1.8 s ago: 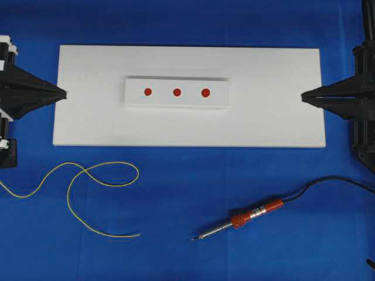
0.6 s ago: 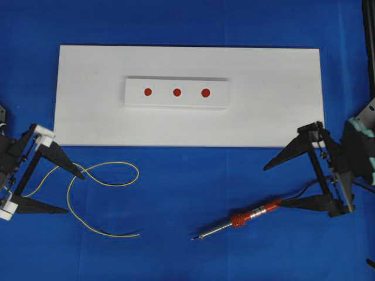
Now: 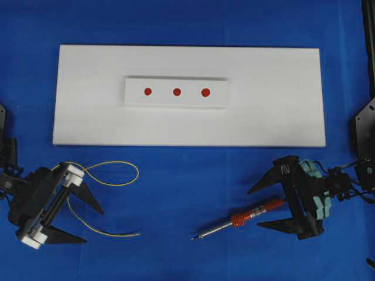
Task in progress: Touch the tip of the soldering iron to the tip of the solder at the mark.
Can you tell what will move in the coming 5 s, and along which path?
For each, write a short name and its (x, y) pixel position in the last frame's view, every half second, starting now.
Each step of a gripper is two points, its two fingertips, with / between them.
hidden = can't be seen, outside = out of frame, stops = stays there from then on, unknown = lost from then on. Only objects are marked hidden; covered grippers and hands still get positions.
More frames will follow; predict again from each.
red soldering iron: (243, 218) (243, 218) (241, 213) (244, 215) (248, 217) (247, 189) (243, 135) (243, 102) (242, 90) (241, 91) (237, 92)
yellow solder wire: (80, 190) (80, 190) (80, 190) (79, 191) (78, 192) (79, 180) (82, 153) (82, 139) (82, 134) stops
robot's left gripper: (101, 212)/(80, 245) (105, 218)/(86, 248) (97, 230)/(94, 234) (95, 234)/(93, 237) (90, 236)/(88, 240) (100, 214)/(99, 219) (123, 133)/(123, 137) (129, 98)/(129, 102) (128, 99)/(128, 103) (117, 109)/(118, 112) (117, 111)/(118, 114)
robot's right gripper: (262, 228)/(252, 190) (258, 231)/(249, 197) (252, 213)/(250, 207) (254, 216)/(252, 211) (262, 220)/(260, 215) (259, 200)/(258, 195) (251, 128)/(251, 123) (252, 97)/(253, 92) stops

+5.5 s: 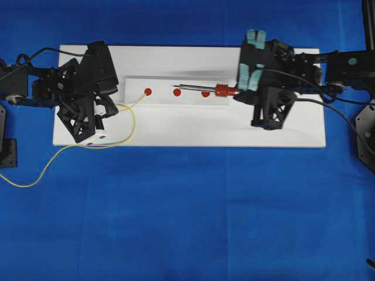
red soldering iron: (226, 91) (207, 90) (199, 92) (198, 93) (198, 94) (198, 94) (198, 94) (198, 94) (198, 94) (219, 90) (235, 88)
yellow solder wire: (79, 135) (79, 135) (79, 135) (79, 135) (79, 135) (79, 135) (78, 135) (77, 135) (70, 134) (68, 133) (71, 133)
robot's left gripper: (117, 110)/(118, 113) (117, 109)/(118, 112) (117, 108)/(118, 111) (118, 108)/(119, 111) (118, 108)/(118, 111) (118, 107)/(119, 111) (118, 108)/(119, 111) (118, 106)/(119, 109) (93, 106)/(93, 109) stops
robot's right gripper: (235, 97)/(236, 92) (211, 94)/(212, 89) (208, 95)/(209, 90) (207, 98)/(208, 94) (207, 98)/(208, 94) (207, 98)/(208, 94) (207, 98)/(208, 94) (207, 98)/(208, 94) (207, 98)/(208, 94) (228, 92)/(229, 87) (245, 94)/(247, 89)

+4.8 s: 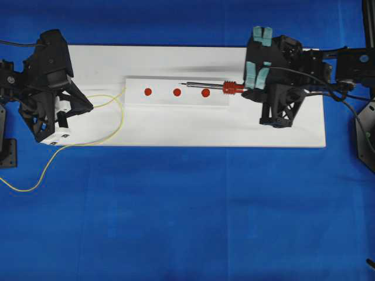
red soldering iron: (234, 88) (236, 88) (235, 90) (234, 91) (233, 93) (229, 95) stops
yellow solder wire: (68, 133) (76, 133) (80, 134) (84, 134) (88, 135) stops
robot's left gripper: (92, 106)/(93, 109) (115, 107)/(116, 111) (146, 110)/(147, 114) (150, 109)/(150, 112) stops
robot's right gripper: (244, 94)/(245, 89) (245, 94)/(246, 89) (246, 95)/(247, 90) (247, 97)/(248, 92) (242, 99)/(243, 95) (238, 101)/(240, 97) stops

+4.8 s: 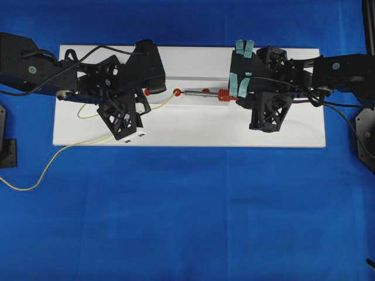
red soldering iron: (229, 95) (229, 95) (229, 95) (253, 90) (267, 89) (270, 90) (269, 91) (267, 92) (262, 94) (257, 96) (256, 96)
yellow solder wire: (90, 135) (86, 134) (83, 133) (82, 132) (83, 132) (93, 133) (98, 134) stops
robot's left gripper: (151, 108)/(152, 111) (149, 106)/(150, 109) (134, 101)/(135, 104) (134, 101)/(135, 104) (135, 101)/(136, 105) (159, 103)/(160, 107) (181, 108)/(182, 111) stops
robot's right gripper: (238, 101)/(239, 97) (238, 101)/(239, 97) (238, 101)/(239, 97) (259, 95)/(260, 90) (279, 96)/(280, 91) (279, 96)/(281, 92) (278, 98)/(280, 93) (278, 98)/(279, 94) (272, 100)/(273, 95) (265, 102)/(266, 98) (266, 102)/(267, 97)

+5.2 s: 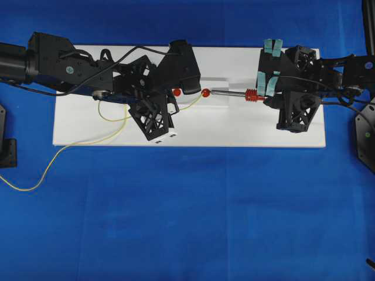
red soldering iron: (256, 95) (257, 96) (257, 96) (257, 96) (257, 96) (257, 96) (256, 96) (258, 89) (271, 83) (265, 139) (248, 187)
yellow solder wire: (101, 135) (101, 135) (101, 135) (101, 135) (101, 135) (99, 134) (88, 133) (81, 133) (77, 134) (79, 162) (81, 179)
robot's left gripper: (181, 108)/(182, 112) (181, 108)/(182, 112) (181, 108)/(182, 111) (181, 107)/(182, 111) (181, 108)/(182, 111) (180, 107)/(181, 110) (147, 102)/(147, 106) (125, 102)/(125, 106) (114, 103)/(114, 107) (111, 165)/(110, 169) (117, 215)/(116, 219)
robot's right gripper: (266, 101)/(267, 97) (267, 102)/(268, 97) (267, 102)/(268, 97) (267, 102)/(268, 97) (267, 102)/(268, 97) (267, 102)/(268, 97) (266, 101)/(267, 97) (266, 97)/(267, 93) (285, 88)/(286, 83) (275, 139)/(275, 134) (257, 196)/(256, 191)

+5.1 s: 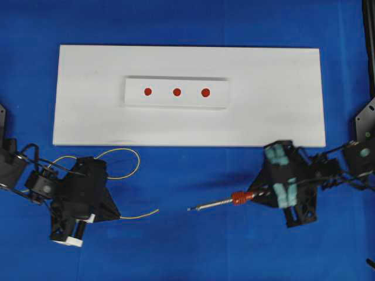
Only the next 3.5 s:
red soldering iron: (244, 197) (237, 207) stops
robot's left gripper: (119, 216)/(118, 220) (119, 218)/(118, 222) (119, 200)/(108, 235) (102, 139)/(93, 178) (62, 108)/(54, 147) (52, 110)/(44, 148) stops
robot's right gripper: (254, 200)/(253, 195) (247, 209)/(246, 204) (251, 220)/(245, 186) (284, 152)/(280, 113) (326, 134)/(324, 95) (317, 141)/(314, 105) stops

